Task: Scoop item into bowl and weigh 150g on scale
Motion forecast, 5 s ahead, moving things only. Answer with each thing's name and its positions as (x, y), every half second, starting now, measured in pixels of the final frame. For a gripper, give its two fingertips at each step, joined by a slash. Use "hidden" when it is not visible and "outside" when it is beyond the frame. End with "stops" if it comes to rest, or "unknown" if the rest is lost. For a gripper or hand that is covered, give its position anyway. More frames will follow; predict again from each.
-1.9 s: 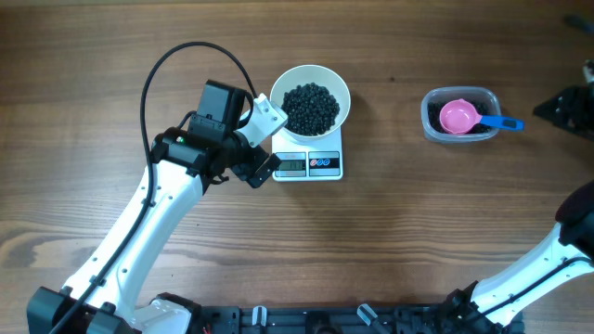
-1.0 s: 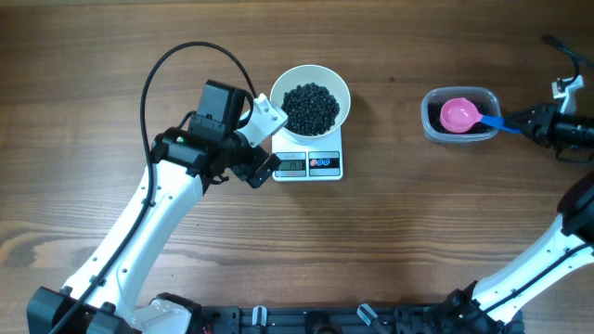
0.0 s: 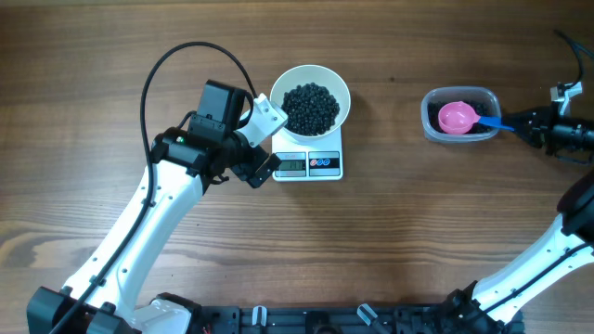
pink scoop with blue handle: (471, 119) (485, 102) (483, 84) (465, 97) (472, 102) (473, 107) (474, 111) (472, 113) (471, 114) (469, 109) (452, 79)
robot's right gripper: (504, 120)/(505, 121) (512, 110)/(513, 112) (488, 71)/(491, 72) (486, 71)/(490, 71) (478, 86)/(482, 85) (485, 89)/(489, 88) (469, 98)/(473, 97) (466, 100)/(469, 100) (484, 101)/(488, 102) (492, 95)/(495, 96) (489, 75)/(490, 76)

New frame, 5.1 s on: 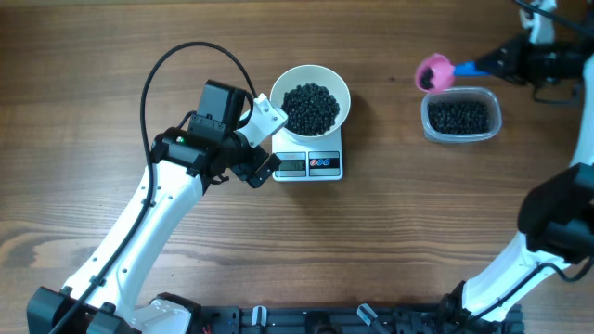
pink scoop with blue handle: (447, 72) (345, 68) (335, 71) (324, 74) (324, 73) (324, 72) (323, 73) (330, 67) (328, 67) (323, 73) (328, 80)
robot's right gripper: (476, 62)/(477, 63) (368, 53)/(370, 53) (339, 57)/(342, 55) (330, 62)/(333, 60) (328, 64)/(330, 61) (329, 63)/(331, 60) (329, 64)/(330, 61) (341, 56)/(343, 54) (356, 46)/(358, 44) (332, 60)/(335, 58) (337, 67)/(339, 65)

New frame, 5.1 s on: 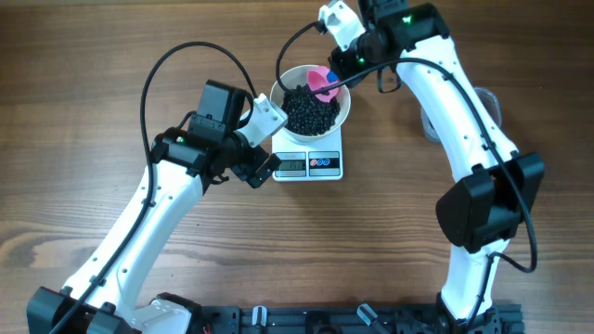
pink scoop with blue handle: (329, 81) (316, 94) (315, 96) (325, 86) (324, 83) (323, 79) stops
robot's right gripper: (335, 67)/(338, 65) (323, 84)/(324, 82) (325, 80)/(327, 79) (342, 65)/(344, 64) (343, 59)/(345, 57) (336, 63)/(338, 61) stops

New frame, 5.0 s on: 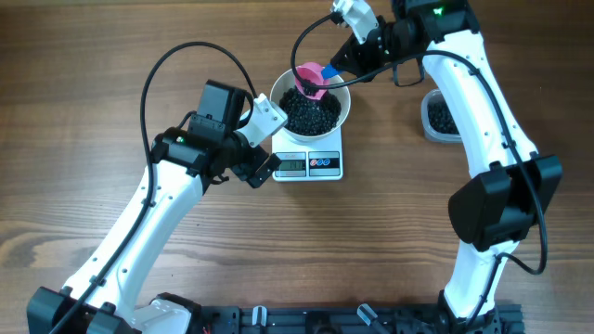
robot's right gripper: (334, 62)/(336, 60) (327, 57)/(329, 55) (326, 60)/(327, 57) (327, 59)/(329, 56) (321, 62)/(323, 59) (341, 54)/(343, 52) (340, 55)/(342, 53) (321, 65)/(322, 63) (327, 60)/(329, 57) (344, 52)/(345, 50) (343, 52)/(345, 50)

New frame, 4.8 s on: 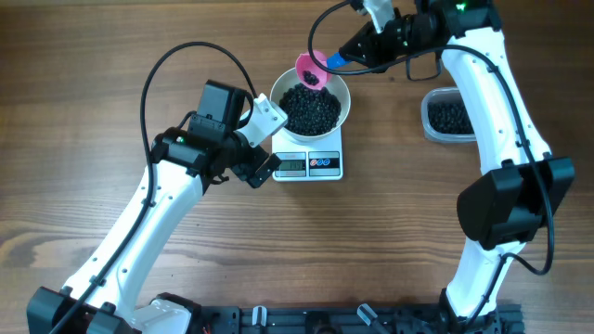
pink scoop with blue handle: (322, 68) (322, 68) (344, 62) (432, 38) (436, 23) (440, 13) (477, 50) (494, 85) (473, 102) (464, 108) (461, 113)
robot's right gripper: (343, 52)/(345, 50) (342, 52)/(344, 50) (357, 45)/(359, 43) (474, 38)/(476, 38) (471, 10)/(473, 10) (476, 5)/(478, 7) (503, 40)/(505, 43) (530, 75)/(532, 78) (478, 85)/(482, 87) (457, 82)/(461, 83) (471, 89)/(475, 90)

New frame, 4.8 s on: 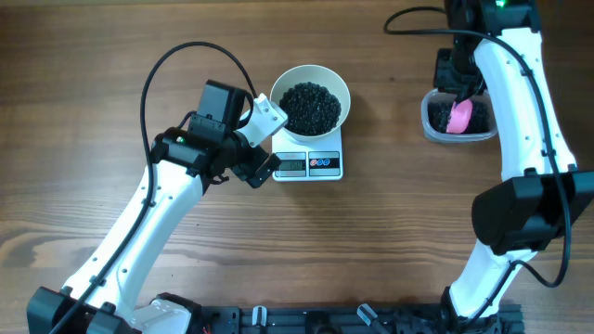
pink scoop with blue handle: (461, 110) (462, 117) (462, 124) (462, 130) stops
robot's right gripper: (462, 90)/(465, 90) (480, 86)/(483, 88) (457, 110)/(489, 141) (465, 78)/(498, 119) (501, 33)/(535, 77) (512, 20)/(558, 60) (502, 68)/(547, 101) (487, 154)/(530, 173) (458, 164)/(500, 176) (443, 167)/(485, 177) (432, 170)/(484, 170)

